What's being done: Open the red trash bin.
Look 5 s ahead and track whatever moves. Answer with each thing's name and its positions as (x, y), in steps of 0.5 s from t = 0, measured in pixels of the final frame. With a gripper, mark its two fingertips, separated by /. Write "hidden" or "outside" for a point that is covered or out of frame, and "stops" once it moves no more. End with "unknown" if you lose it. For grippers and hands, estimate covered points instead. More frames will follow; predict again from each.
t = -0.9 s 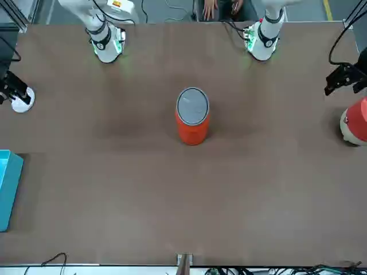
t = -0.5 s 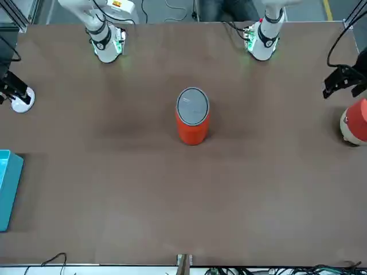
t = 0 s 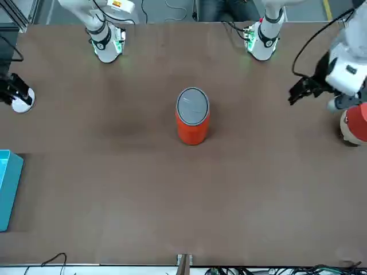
left gripper: (30, 104)/(28, 92) (39, 105)/(36, 93) (65, 102)/(63, 91) (101, 96)/(101, 88) (128, 93)/(130, 85) (141, 91)/(144, 84) (152, 94)/(155, 87) (162, 96)/(165, 89) (171, 93)/(175, 88) (180, 95)/(183, 90) (184, 98)/(187, 93)
right gripper: (291, 104)/(291, 96) (265, 114)/(262, 108) (239, 114)/(236, 110) (224, 113)/(220, 111) (217, 114)/(213, 112) (215, 114)/(211, 112) stops

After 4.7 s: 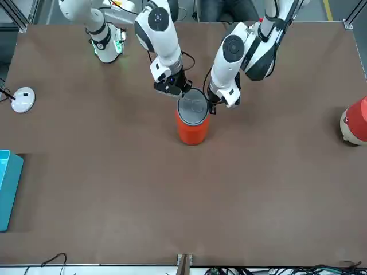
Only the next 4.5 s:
left gripper: (183, 96)/(186, 91) (185, 99)/(188, 94) (186, 102)/(189, 97) (185, 102)/(188, 97) (167, 107)/(172, 101) (142, 119)/(145, 112) (86, 113)/(87, 105) (34, 106)/(32, 98) (15, 103)/(11, 95) (21, 107)/(17, 97)
right gripper: (214, 114)/(210, 112) (214, 114)/(210, 112) (214, 114)/(210, 112) (214, 114)/(210, 112) (214, 115)/(210, 113) (231, 121)/(225, 119) (270, 128)/(261, 125) (297, 124)/(291, 119) (309, 109)/(307, 101) (314, 99)/(314, 90)

